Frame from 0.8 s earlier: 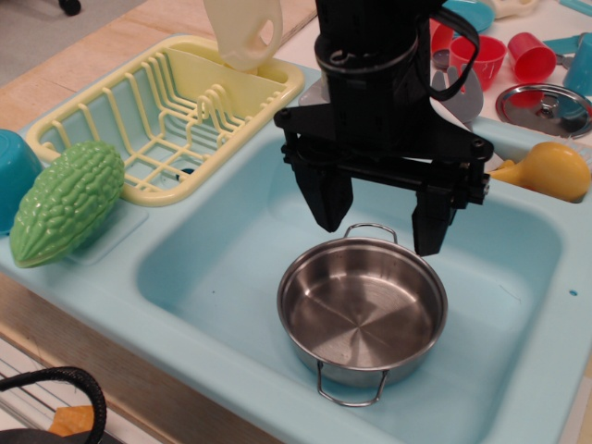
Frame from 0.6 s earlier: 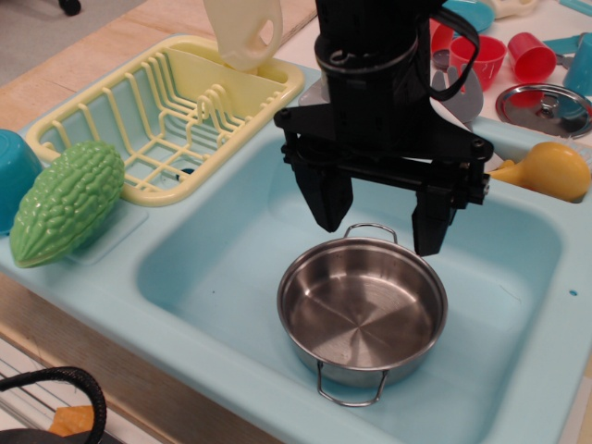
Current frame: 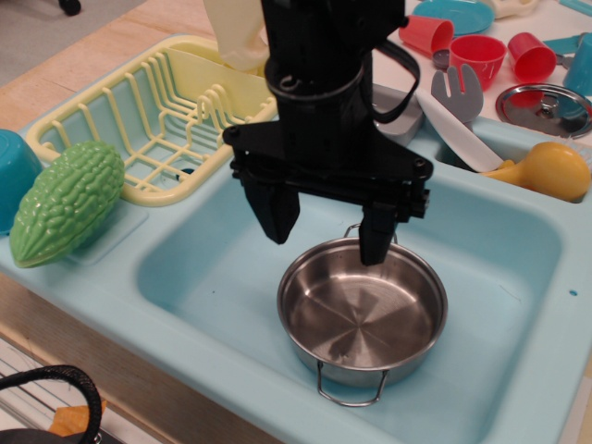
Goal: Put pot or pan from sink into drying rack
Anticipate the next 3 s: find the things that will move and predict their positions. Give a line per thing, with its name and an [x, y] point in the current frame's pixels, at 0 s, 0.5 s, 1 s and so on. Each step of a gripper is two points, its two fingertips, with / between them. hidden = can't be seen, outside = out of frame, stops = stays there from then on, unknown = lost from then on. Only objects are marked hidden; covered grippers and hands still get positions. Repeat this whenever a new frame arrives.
steel pot with two handles: [362, 313] [362, 313] [362, 313] [365, 309] [357, 266] [305, 185] [256, 136]
black robot gripper: [280, 241]/[372, 263] [259, 261]/[340, 276] [272, 280]/[326, 290] [284, 297]/[314, 300] [272, 265]/[290, 266] [218, 185]/[237, 186] [171, 143]/[190, 143]

